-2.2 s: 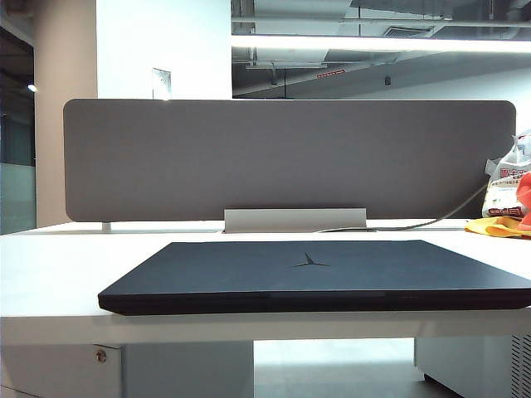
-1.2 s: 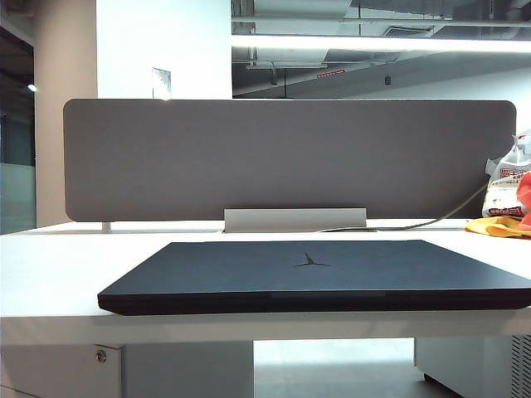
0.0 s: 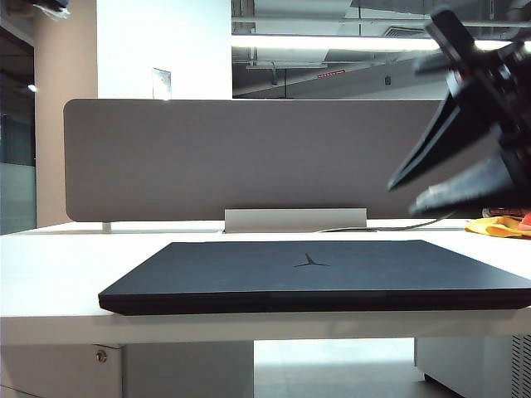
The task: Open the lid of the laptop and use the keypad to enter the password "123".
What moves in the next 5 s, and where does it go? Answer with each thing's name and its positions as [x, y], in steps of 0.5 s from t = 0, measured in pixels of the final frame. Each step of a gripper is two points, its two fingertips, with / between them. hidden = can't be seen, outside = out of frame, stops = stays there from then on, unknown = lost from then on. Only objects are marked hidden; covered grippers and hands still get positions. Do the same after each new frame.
black laptop: [311, 278] [311, 278] [311, 278] [311, 278] [311, 278] [311, 278] [311, 278] [311, 278] [311, 272] [310, 252] [305, 217]
robot's left gripper: [63, 1]/[63, 1] outside outside outside outside outside outside outside outside outside outside
robot's right gripper: [390, 191]/[408, 212] [357, 187]/[407, 259] [344, 207]/[394, 281] [315, 245]/[355, 321] [303, 228]/[324, 278] [290, 265]/[318, 320] [298, 286]/[322, 329] [306, 267]/[326, 306] [296, 260]/[304, 276] [278, 205]/[279, 207] [280, 140]/[281, 141]

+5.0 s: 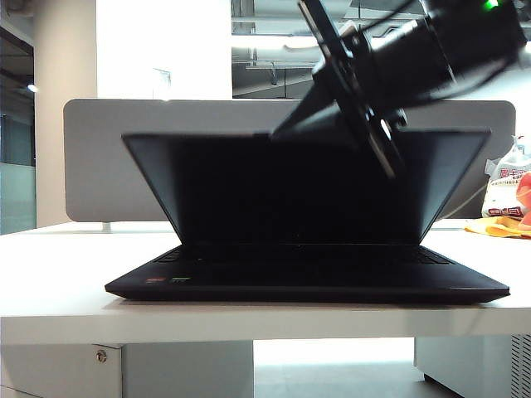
black laptop: [305, 217] [305, 196] [304, 192] [304, 192] [304, 192] [304, 194] stops
robot's right gripper: [281, 140]/[281, 141] [331, 75]/[332, 76] [324, 124]/[324, 124] [361, 119]/[361, 119] [349, 111]/[349, 111] [353, 111]/[353, 111] [355, 107]/[355, 107] [345, 124]/[345, 124] [380, 199]/[380, 199] [399, 232]/[399, 232] [395, 252]/[395, 252]

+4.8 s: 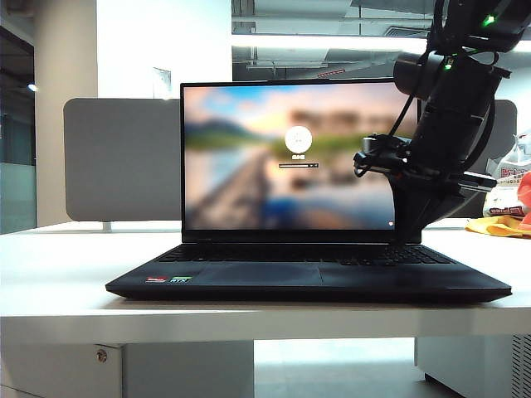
robot's right gripper: [398, 242]/[398, 242] [389, 258]/[389, 258] [396, 235]/[396, 235] [405, 247]/[405, 247] [407, 259]/[407, 259] [410, 252]/[410, 252] [418, 254]/[418, 254] [416, 259]/[417, 259] [400, 177]/[400, 177] [491, 82]/[491, 82] [510, 103]/[520, 109]

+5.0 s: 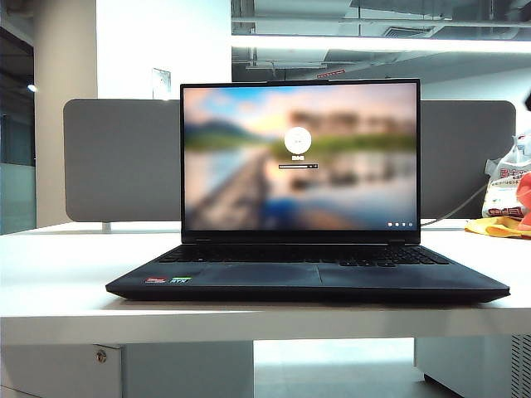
robot's right gripper: [520, 106]/[525, 109] [496, 89]/[504, 95] [496, 89]/[504, 95] [496, 89]/[504, 94] [496, 89]/[504, 94] [496, 88]/[504, 94] [496, 88]/[504, 94] [521, 88]/[529, 92] outside outside outside

